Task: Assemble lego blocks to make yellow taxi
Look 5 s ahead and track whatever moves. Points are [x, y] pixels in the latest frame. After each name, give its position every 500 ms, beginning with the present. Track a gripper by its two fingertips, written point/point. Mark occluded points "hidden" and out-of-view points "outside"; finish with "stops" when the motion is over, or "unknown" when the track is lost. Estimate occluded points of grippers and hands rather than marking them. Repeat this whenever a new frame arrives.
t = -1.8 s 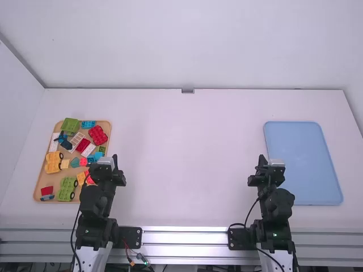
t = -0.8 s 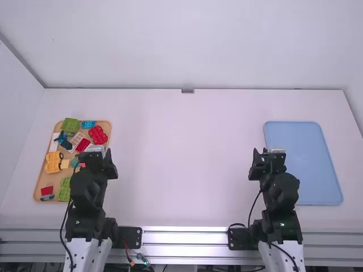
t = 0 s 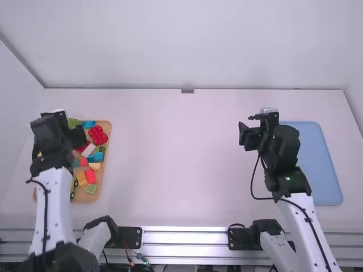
yellow wheeled car base: hidden [54, 162] [54, 162] [54, 162] [54, 162] [54, 162] [57, 151] [60, 141] [81, 131] [162, 131] [187, 164]
robot's left gripper: [55, 135]/[77, 129] [31, 141]/[56, 135] [31, 160]/[50, 156] [39, 165]/[56, 162] [44, 169]/[59, 166] [46, 168]/[60, 166] [46, 166]/[60, 163] [49, 162]/[59, 161] [73, 132]/[84, 134] [162, 133]/[165, 144] [182, 158]/[182, 169]
robot's right gripper: [239, 122]/[260, 119] [231, 109]/[255, 104] [229, 106]/[254, 100] [229, 105]/[254, 99] [229, 105]/[254, 99] [229, 105]/[254, 99] [229, 105]/[254, 99] [229, 106]/[254, 100] [229, 106]/[254, 100] [234, 106]/[259, 102] [237, 106]/[262, 104]

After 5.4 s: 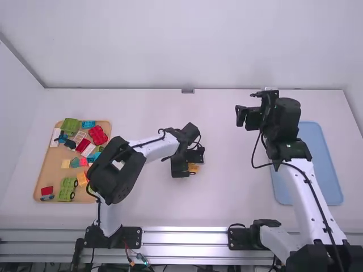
light yellow square block: [65, 164] hidden hidden hidden [65, 164] hidden hidden hidden hidden [74, 165] [96, 147]
small red block: [83, 162] [83, 162] [83, 162] [83, 162] [83, 162] [83, 162] [83, 162] [84, 161] [85, 161] [88, 162] [95, 162]
robot's left gripper: [181, 155]/[183, 175] [171, 138]/[181, 157] [105, 133]/[127, 138] [55, 160]/[78, 150] [48, 168]/[67, 162] [49, 166]/[66, 162] [55, 168]/[70, 165] [57, 166]/[70, 164] [65, 164]/[72, 163] [68, 168]/[74, 164] [94, 139]/[100, 136]

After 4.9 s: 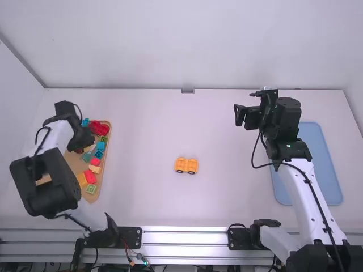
light yellow square block: [89, 147] [126, 146] [153, 149] [161, 155] hidden hidden [160, 164] stops
robot's left gripper: [84, 145]/[90, 142] [128, 142]/[133, 137] [159, 155]/[161, 149] [156, 166]/[158, 159] [159, 167]/[160, 160] [157, 174]/[159, 157] [156, 141]/[173, 134] [163, 130]/[172, 149] [158, 138]/[156, 158] [158, 148]/[159, 169] [159, 156]/[160, 173]
robot's right gripper: [235, 106]/[261, 103] [235, 106]/[260, 103] [235, 106]/[260, 103] [235, 105]/[260, 104] [235, 106]/[260, 105] [235, 106]/[260, 105] [235, 106]/[260, 105] [235, 106]/[260, 105] [235, 106]/[260, 105] [215, 128]/[233, 111] [199, 154]/[207, 130]

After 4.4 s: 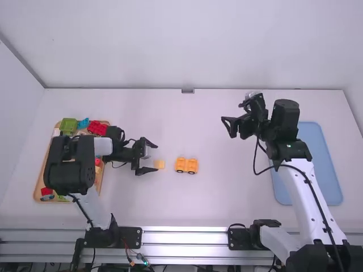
light yellow square block: [160, 164] [160, 164] [161, 163] [161, 163] [161, 163] [168, 162] [175, 162] [177, 164] [179, 165] stops
robot's left gripper: [158, 147]/[158, 169] [159, 155]/[160, 172] [162, 159]/[162, 171] [165, 158]/[165, 171] [163, 161]/[163, 167] [164, 158]/[164, 164] [177, 159]/[177, 166] [180, 159]/[180, 166] [181, 163]/[181, 170] [184, 163]/[184, 169] [184, 161]/[184, 167]
robot's right gripper: [221, 119]/[242, 107] [201, 151]/[210, 127] [197, 159]/[205, 135] [198, 161]/[205, 137] [195, 163]/[201, 139] [193, 170]/[198, 148] [189, 174]/[193, 153] [187, 171]/[189, 156] [187, 173]/[187, 161] stops

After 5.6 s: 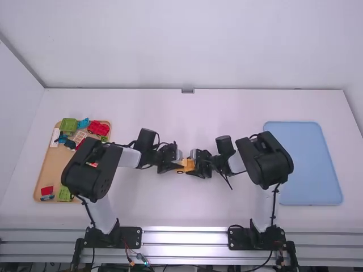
robot's left gripper: [183, 160]/[183, 167] [182, 158]/[183, 164] [182, 159]/[183, 165] [182, 161]/[183, 167] [182, 157]/[183, 170] [183, 158]/[183, 158] [181, 160]/[181, 160] [181, 159]/[181, 159] [182, 163]/[182, 163] stops

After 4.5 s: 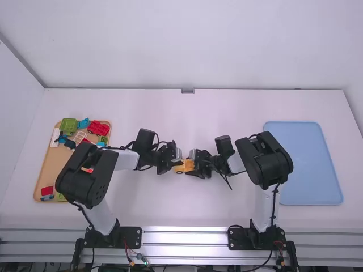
robot's left gripper: [182, 164]/[182, 164] [183, 163]/[183, 163] [162, 125]/[171, 144] [120, 129]/[141, 132] [72, 170]/[93, 153] [71, 179]/[86, 165] [82, 176]/[93, 158] [91, 173]/[101, 152] [93, 169]/[101, 155] [93, 173]/[98, 163] [95, 175]/[99, 166]
robot's right gripper: [186, 172]/[187, 159] [187, 171]/[188, 159] [187, 171]/[188, 159] [189, 174]/[193, 154] [194, 162]/[201, 141] [195, 160]/[202, 140] [195, 157]/[203, 136] [195, 154]/[205, 134] stops

